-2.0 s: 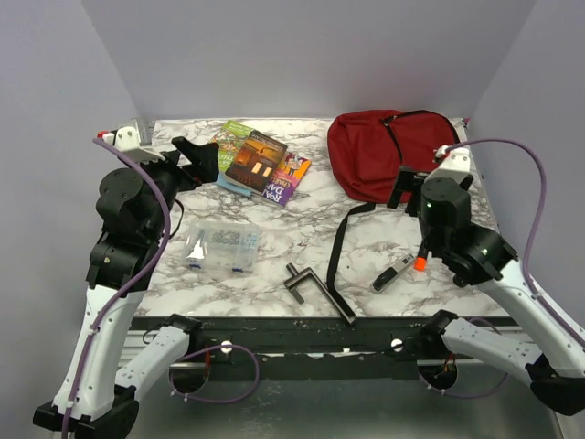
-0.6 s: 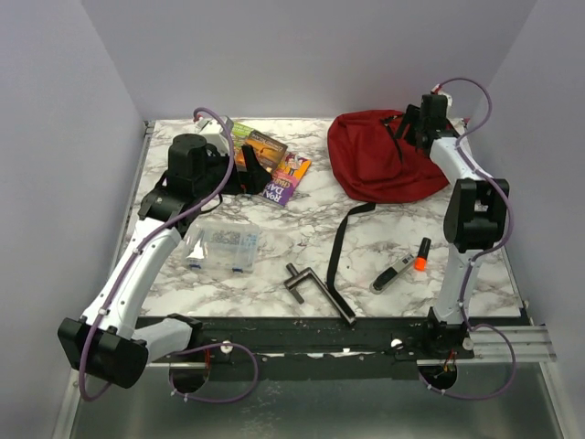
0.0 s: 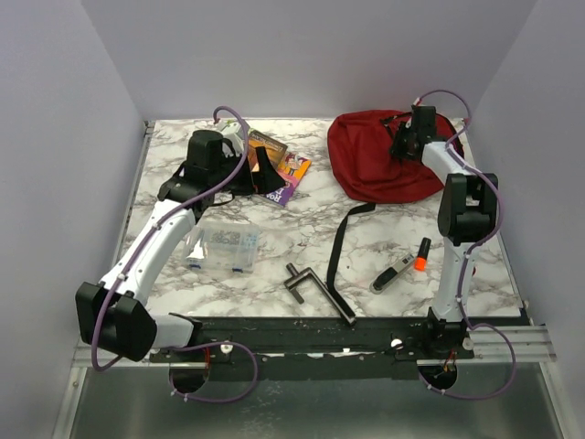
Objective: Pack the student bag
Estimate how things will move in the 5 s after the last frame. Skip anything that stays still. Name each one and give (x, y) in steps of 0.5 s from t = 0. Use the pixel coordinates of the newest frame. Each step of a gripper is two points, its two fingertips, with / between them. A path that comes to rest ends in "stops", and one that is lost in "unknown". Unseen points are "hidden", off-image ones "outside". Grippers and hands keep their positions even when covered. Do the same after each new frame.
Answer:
red backpack: (392, 156) (380, 179) (374, 192) stops
robot's left gripper: (260, 183)/(285, 182) (292, 199)/(316, 192) (315, 187)/(339, 177) (321, 196)/(347, 189) (324, 190)/(349, 184) (322, 203)/(345, 197) (325, 206)/(335, 203) (330, 206)/(330, 206) stops
robot's right gripper: (389, 152)/(397, 154) (378, 181)/(379, 181) (373, 194)/(374, 194) (372, 192)/(374, 192) (370, 172)/(379, 175) (367, 159)/(375, 162) (378, 174)/(381, 175) (374, 158)/(385, 162) (366, 142)/(376, 143) (363, 152)/(373, 153) (367, 154)/(367, 154)

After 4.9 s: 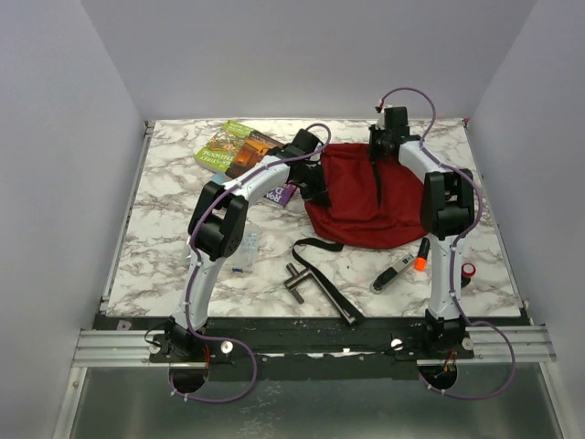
red backpack: (373, 196) (373, 196) (373, 197) (372, 199) (372, 202) (372, 210) stops
robot's left gripper: (330, 204)/(330, 204) (329, 204)/(329, 204) (327, 206)/(329, 205) (343, 178)/(355, 171) (355, 186)/(355, 186) (359, 179)/(359, 179) (352, 188)/(367, 176) (358, 197)/(371, 187) (371, 187)/(371, 187) (375, 175)/(375, 175) (370, 179)/(370, 179)
robot's right gripper: (366, 154)/(367, 154) (372, 150)/(372, 150) (377, 160)/(377, 160) (377, 158)/(377, 158) (375, 175)/(375, 175) (378, 202)/(378, 202) (377, 203)/(377, 203) (377, 198)/(377, 198) (377, 201)/(377, 201) (378, 237)/(378, 237) (377, 214)/(385, 217)

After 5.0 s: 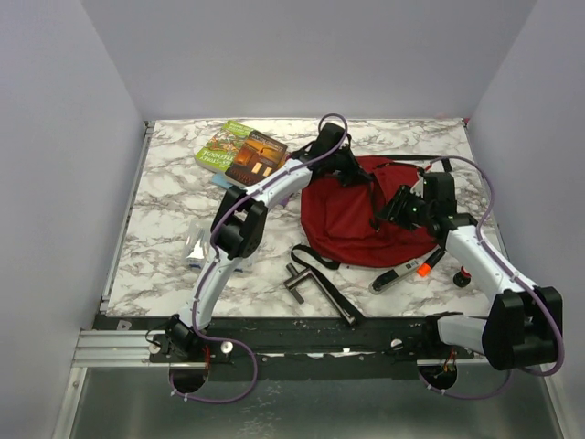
orange and black highlighter: (431, 262) (431, 262) (431, 262) (431, 262) (433, 262) (431, 262) (433, 248) (411, 227) (407, 222) (405, 221) (402, 221)
robot's left gripper: (370, 179)/(370, 179) (365, 186)/(376, 178) (339, 181)/(363, 174) (333, 183)/(358, 182) (333, 186)/(357, 186) (333, 191)/(358, 189) (334, 203)/(355, 201) (359, 214)/(370, 214) (364, 218)/(373, 218) (365, 220)/(380, 219) (374, 224)/(374, 224)
robot's right gripper: (377, 214)/(385, 218) (399, 222)/(417, 234) (418, 239)/(435, 256) (427, 262)/(439, 277) (427, 264)/(436, 276) (427, 266)/(431, 272) (432, 253)/(436, 259) (407, 231)/(412, 235) (402, 226)/(407, 230) (401, 227)/(406, 230) (398, 228)/(403, 231)

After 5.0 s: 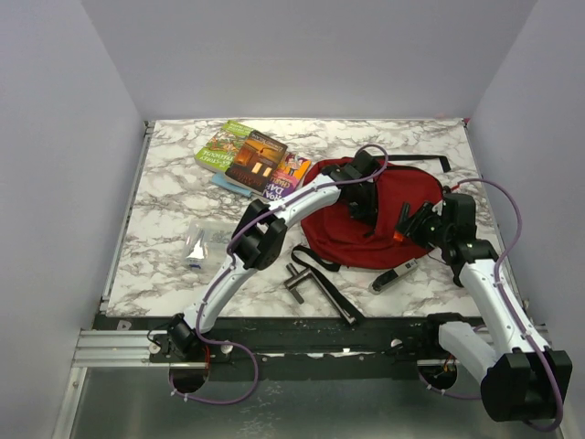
orange and black highlighter: (402, 221) (388, 215) (372, 198) hidden hidden hidden hidden hidden hidden hidden hidden
robot's left gripper: (374, 224)/(374, 224) (370, 206)/(370, 206) (362, 215)/(362, 215) (366, 211)/(366, 211) (366, 209)/(366, 209) (368, 209)/(368, 209) (370, 213)/(370, 213) stops
robot's right gripper: (397, 228)/(402, 231) (385, 220)/(389, 223) (369, 204)/(372, 207) (367, 215)/(371, 219) (360, 206)/(370, 216) (375, 211)/(380, 215) (397, 238)/(414, 251) (404, 262)/(420, 277) (403, 259)/(417, 273) (404, 265)/(411, 272) (406, 260)/(412, 266)

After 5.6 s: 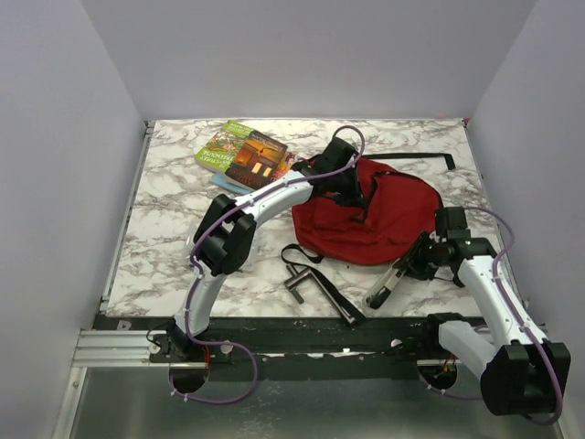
grey and black stapler: (386, 284) (382, 290) (381, 288) (386, 278) (387, 218) (384, 202) (381, 200) hidden hidden hidden hidden
robot's right gripper: (396, 267)/(401, 271) (389, 273)/(395, 279) (387, 273)/(392, 278) (395, 263)/(397, 265) (396, 199)/(400, 202) (402, 166)/(405, 168) (402, 187)/(404, 191) (382, 191)/(384, 196) (378, 186)/(387, 200) (367, 188)/(367, 188) (392, 185)/(397, 189)

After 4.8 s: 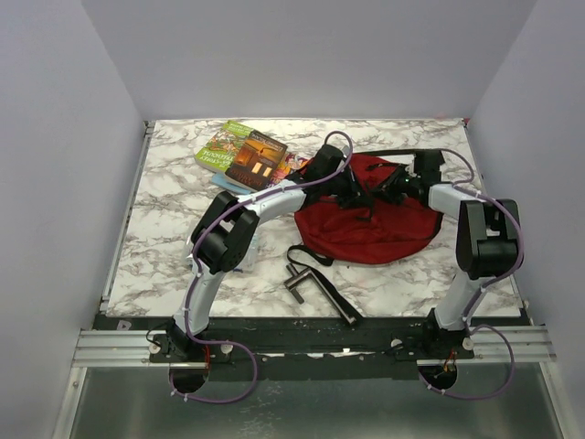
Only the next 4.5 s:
robot's left gripper: (372, 203)/(372, 203) (359, 216)/(371, 209) (341, 201)/(365, 197) (341, 223)/(364, 223) (346, 227)/(369, 227) stops
robot's right gripper: (370, 191)/(371, 193) (404, 178)/(424, 190) (474, 208)/(495, 235) (474, 238)/(488, 270) (459, 239)/(473, 270) (463, 243)/(477, 273) (466, 237)/(481, 267) (467, 237)/(482, 266) (464, 226)/(480, 256) (460, 234)/(476, 263)

